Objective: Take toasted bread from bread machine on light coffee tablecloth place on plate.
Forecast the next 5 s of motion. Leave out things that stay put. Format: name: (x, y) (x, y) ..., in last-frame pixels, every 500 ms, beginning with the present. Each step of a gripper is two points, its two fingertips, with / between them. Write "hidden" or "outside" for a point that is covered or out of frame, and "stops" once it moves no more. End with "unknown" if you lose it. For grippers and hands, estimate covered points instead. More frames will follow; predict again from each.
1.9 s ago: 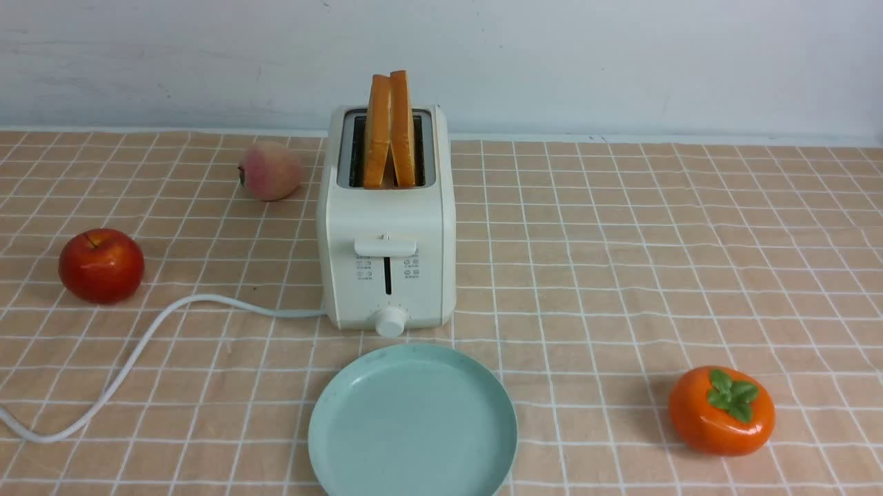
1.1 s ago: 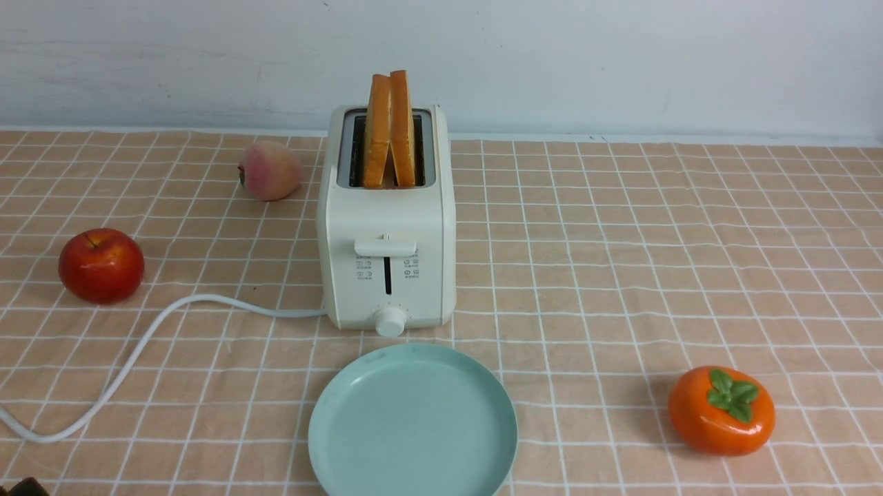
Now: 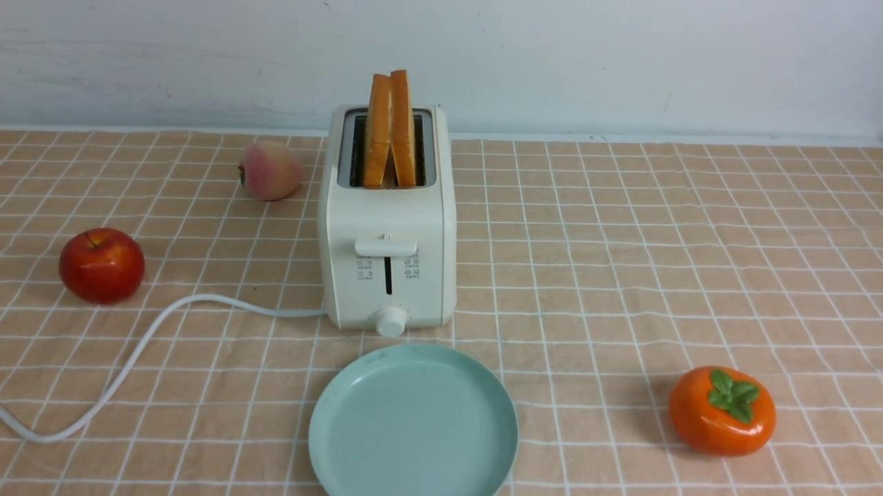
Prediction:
toasted bread slice: (403, 138) (403, 138) (403, 138) (403, 138) (403, 137) (404, 136) (414, 135) (420, 135) (454, 98) (510, 36) (441, 256)
robot's right gripper: outside outside outside (509, 196)/(561, 177) (390, 177)/(444, 154) (393, 172)/(437, 151) (400, 141)/(444, 128) (403, 130)/(446, 126) (415, 115)/(428, 113) outside (434, 300)/(447, 301)

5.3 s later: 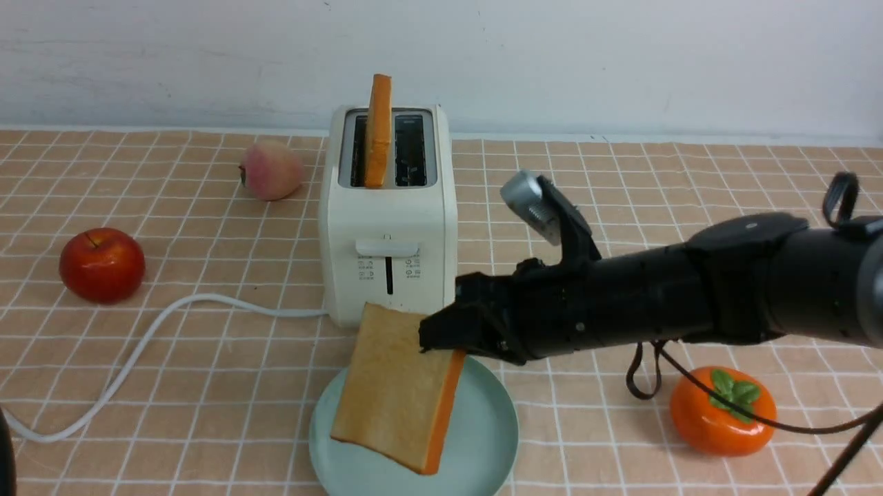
toasted bread slice: (399, 389) (406, 400) (410, 415) (413, 426) (413, 426) (413, 426) (413, 426) (413, 426) (413, 426) (413, 426) (420, 423)
toasted bread slice: (377, 139) (377, 139) (377, 139) (377, 139) (377, 139) (377, 139) (377, 139) (301, 25) (363, 267) (375, 343) (389, 375)
robot's left gripper: outside outside outside outside (216, 44)/(295, 48) (347, 74)/(408, 72) (356, 133)/(398, 134) outside (352, 228)/(368, 227) (351, 323)/(359, 313) (403, 422)/(414, 417)
robot's right gripper: (419, 333)/(428, 337) (426, 350)/(445, 358) (419, 291)/(471, 291) (474, 270)/(516, 225) (694, 343)/(721, 325) (763, 369)/(796, 349) (761, 372)/(793, 352) (760, 373)/(792, 353) (755, 375)/(787, 355) (753, 376)/(785, 356) (750, 368)/(782, 348)

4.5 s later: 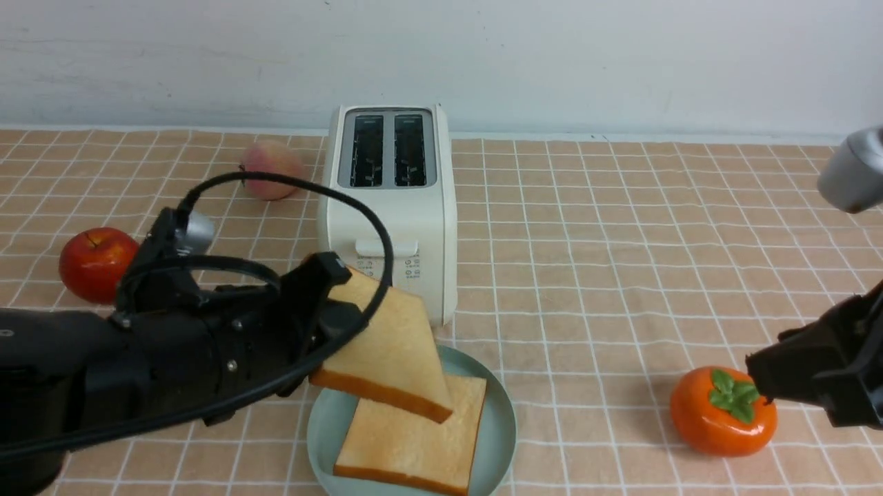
toasted bread slice: (413, 426) (420, 423) (428, 420) stops
toasted bread slice: (375, 343) (389, 375) (402, 407) (413, 433) stops
light blue plate: (411, 423) (420, 421) (428, 418) stops
robot's left gripper: (351, 323)/(359, 313) (403, 422)/(414, 417) (368, 407)/(425, 378) (232, 280)/(302, 271) (152, 159)/(152, 159) (288, 491)/(288, 491) outside outside (57, 489)/(57, 489) outside outside
robot's right gripper: (753, 376)/(785, 356) (750, 368)/(782, 348) (747, 359)/(778, 340) (772, 241)/(775, 239) outside outside outside outside outside stops

